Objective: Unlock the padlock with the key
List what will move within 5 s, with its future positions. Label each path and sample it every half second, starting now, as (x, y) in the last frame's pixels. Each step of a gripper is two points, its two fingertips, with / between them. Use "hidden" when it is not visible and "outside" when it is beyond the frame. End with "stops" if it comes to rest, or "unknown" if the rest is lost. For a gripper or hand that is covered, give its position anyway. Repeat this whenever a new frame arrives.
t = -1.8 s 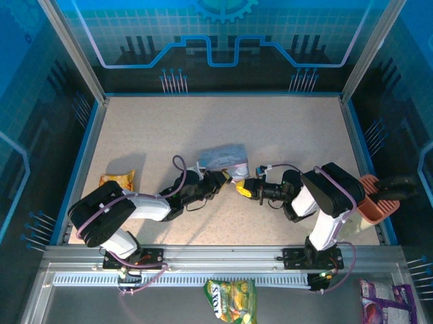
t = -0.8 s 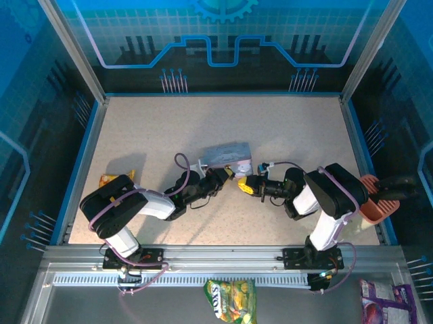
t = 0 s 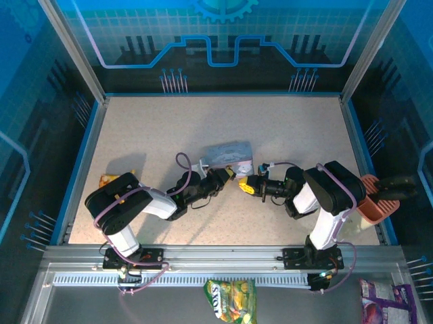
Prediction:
blue and pink tin box: (229, 161) (229, 162) (231, 163) (232, 164) (233, 165) (233, 166) (235, 168) (235, 170) (235, 171) (234, 170) (219, 168)
small dark padlock: (232, 175) (232, 175) (233, 175) (233, 175) (233, 176) (233, 177) (236, 180) (237, 183) (237, 183) (236, 180) (218, 184)
small silver key: (239, 180) (239, 180) (240, 180) (240, 181) (241, 181) (242, 179) (242, 178) (243, 180) (250, 176) (256, 176) (247, 182)
robot's left gripper: (233, 175)/(233, 174) (233, 175)/(233, 174) (233, 175)/(234, 174) (234, 176)/(234, 175) (234, 176)/(234, 175) (234, 175)/(234, 174) (236, 179)/(236, 178) (236, 183)/(237, 182) (238, 182)/(238, 181) (236, 179)/(236, 178) (219, 182)/(219, 180)
robot's right gripper: (240, 183)/(240, 183) (240, 183)/(240, 183) (240, 183)/(240, 183) (240, 184)/(240, 184) (241, 184)/(241, 184) (242, 181)/(242, 181) (244, 177)/(244, 178) (244, 182)/(244, 182) (252, 179)/(252, 179) (262, 173)/(262, 173) (250, 181)/(250, 181)

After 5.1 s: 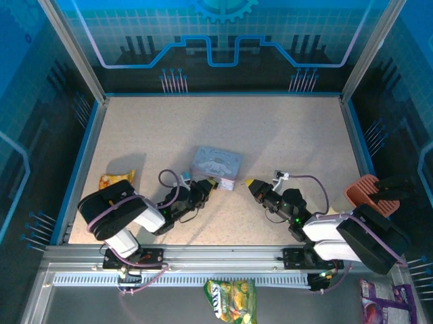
blue and pink tin box: (216, 168) (217, 177) (219, 183) (222, 186) stops
small dark padlock: (214, 185) hidden hidden hidden (221, 211) stops
small silver key: (245, 184) (240, 190) (239, 189) (240, 182) (241, 177) (240, 176) (239, 176) (238, 176) (237, 176) (237, 178) (237, 187)
robot's left gripper: (214, 184)/(214, 183) (212, 194)/(214, 193) (217, 212)/(219, 212) (212, 201)/(224, 200) (227, 177)/(233, 179) (233, 177)/(235, 179) (234, 176)/(236, 179) (236, 177)/(238, 178) (236, 178)/(236, 178) (233, 179)/(233, 180) (232, 188)/(232, 189)
robot's right gripper: (248, 181)/(248, 181) (242, 187)/(242, 187) (244, 198)/(244, 198) (245, 189)/(245, 189) (244, 175)/(244, 175) (242, 173)/(242, 173) (242, 173)/(242, 173) (241, 174)/(241, 174) (241, 175)/(241, 174) (250, 175)/(252, 169) (243, 190)/(244, 183)

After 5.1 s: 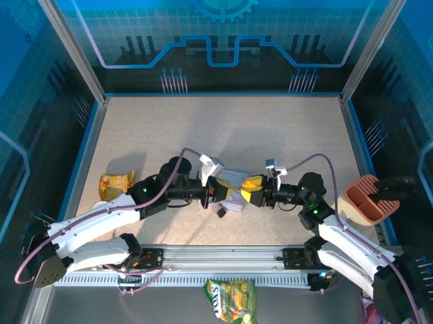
blue and pink tin box: (223, 189) (223, 189) (223, 189) (223, 189) (223, 189) (223, 189) (223, 189) (222, 182) (221, 173) (220, 167) (220, 167)
small dark padlock: (221, 211) (221, 211) (221, 211) (221, 211) (221, 211) hidden hidden hidden hidden hidden (220, 187)
small silver key: (237, 189) (237, 191) (237, 192) (236, 194) (236, 194) (248, 186) (260, 184) (263, 185) stops
robot's left gripper: (232, 190)/(232, 190) (234, 192)/(234, 193) (234, 194)/(234, 194) (233, 195)/(233, 196) (233, 195)/(233, 196) (212, 188)/(226, 195) (211, 213)/(229, 219) (211, 202)/(231, 204) (211, 186)/(231, 185) (211, 193)/(229, 193) (212, 192)/(226, 191)
robot's right gripper: (243, 191)/(243, 184) (239, 196)/(240, 191) (240, 196)/(240, 193) (240, 196)/(240, 193) (240, 195)/(240, 195) (251, 185)/(251, 185) (263, 186)/(263, 186) (266, 188)/(266, 188) stops

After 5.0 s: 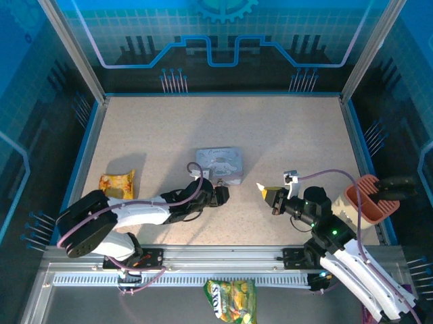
blue and pink tin box: (220, 167) (220, 167) (222, 168) (224, 169) (229, 170) (240, 175) (238, 173) stops
small dark padlock: (220, 187) (220, 186) hidden hidden hidden (239, 184) (238, 182) (237, 180) stops
small silver key: (261, 187) (259, 187) (255, 193) (251, 200) (245, 204) (250, 191) (250, 189) stops
robot's left gripper: (212, 192)/(226, 191) (212, 192)/(224, 190) (219, 189)/(224, 188) (227, 191)/(229, 190) (234, 191)/(236, 190) (240, 188)/(241, 188) (239, 185)/(240, 185) (239, 183)/(240, 183) stops
robot's right gripper: (264, 190)/(264, 190) (263, 190)/(263, 190) (261, 192)/(261, 192) (255, 201)/(255, 201) (248, 206)/(248, 206) (252, 193)/(252, 193) (251, 192)/(251, 192) stops

